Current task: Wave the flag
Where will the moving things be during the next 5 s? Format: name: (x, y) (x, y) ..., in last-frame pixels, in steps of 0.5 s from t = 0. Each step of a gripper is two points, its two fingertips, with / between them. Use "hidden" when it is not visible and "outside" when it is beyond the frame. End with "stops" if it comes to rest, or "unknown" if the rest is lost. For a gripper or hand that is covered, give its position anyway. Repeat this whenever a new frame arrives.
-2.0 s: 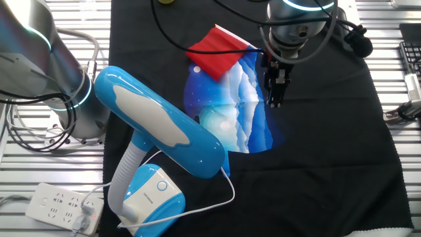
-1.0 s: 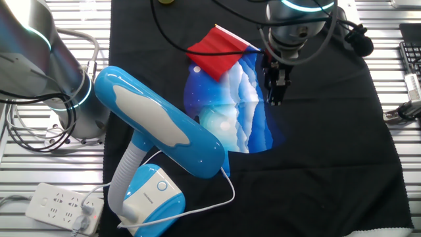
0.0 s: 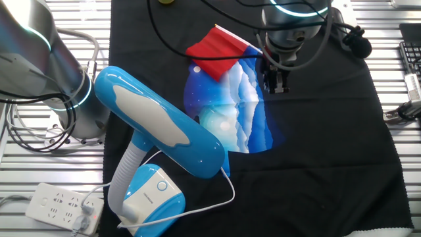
black two-finger gripper: (276, 92)/(274, 74) (276, 91)/(274, 72) (273, 83)/(272, 65) (272, 85)/(271, 67) (272, 78)/(271, 61) (273, 71)/(272, 55) (272, 72)/(272, 56) (272, 72)/(272, 56) (271, 72)/(271, 56) (270, 72)/(269, 57) (276, 70)/(276, 54)

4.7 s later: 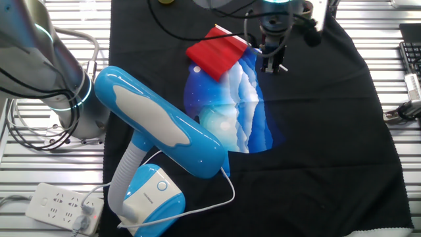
black two-finger gripper: (269, 72)/(269, 57) (281, 68)/(281, 53) (285, 64)/(285, 49) (284, 60)/(283, 45) (279, 55)/(279, 41) (275, 51)/(274, 38) stops

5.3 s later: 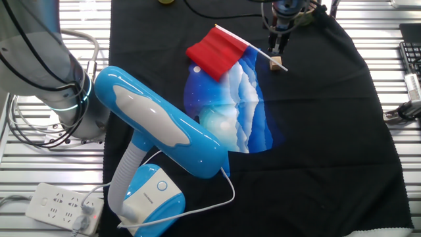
black two-finger gripper: (276, 53)/(275, 40) (277, 53)/(276, 40) (278, 53)/(278, 40) (279, 53)/(278, 40) (275, 50)/(274, 36) (267, 48)/(267, 35) (264, 49)/(264, 36) (265, 49)/(265, 36) (265, 50)/(265, 37) (263, 53)/(264, 40) (262, 55)/(262, 42)

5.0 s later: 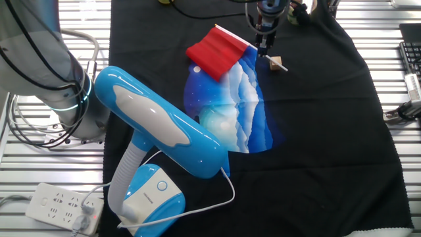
red flag on white stick: (225, 53) (225, 53) (225, 53) (225, 53) (225, 53) (225, 53) (226, 53) (227, 62) (228, 60) (229, 58) (235, 56)
black two-finger gripper: (262, 55)/(262, 42) (261, 57)/(261, 44) (260, 60)/(261, 46) (259, 61)/(260, 48) (259, 61)/(260, 48) (261, 61)/(261, 48) (260, 57)/(261, 50) (260, 55)/(260, 52) (262, 53)/(262, 49) (264, 49)/(264, 46) (273, 44)/(273, 40)

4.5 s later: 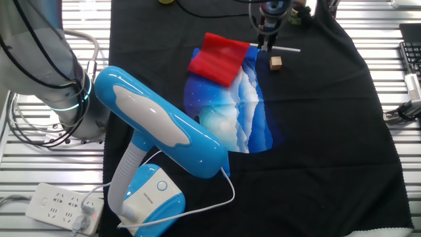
red flag on white stick: (229, 58) (235, 56) (241, 54) (252, 52) (257, 50) (255, 42) (254, 37) (255, 35) (255, 36) stops
black two-finger gripper: (264, 49)/(264, 46) (273, 44)/(273, 40) (282, 38)/(282, 35) (291, 32)/(291, 29) (293, 30)/(293, 26) (292, 24)/(292, 21) (291, 21)/(291, 18) stops

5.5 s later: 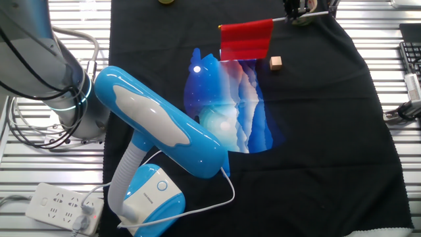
red flag on white stick: (255, 38) (254, 35) (251, 30) (252, 29) (254, 28) (254, 30) (253, 46) (251, 28) (253, 16) (252, 20) (251, 20)
black two-finger gripper: (291, 20)/(291, 16) (291, 14)/(291, 11) (288, 10)/(288, 7) (290, 10)/(290, 6) (292, 8)/(292, 5) (292, 11)/(292, 8) (293, 18)/(293, 14) outside outside outside outside

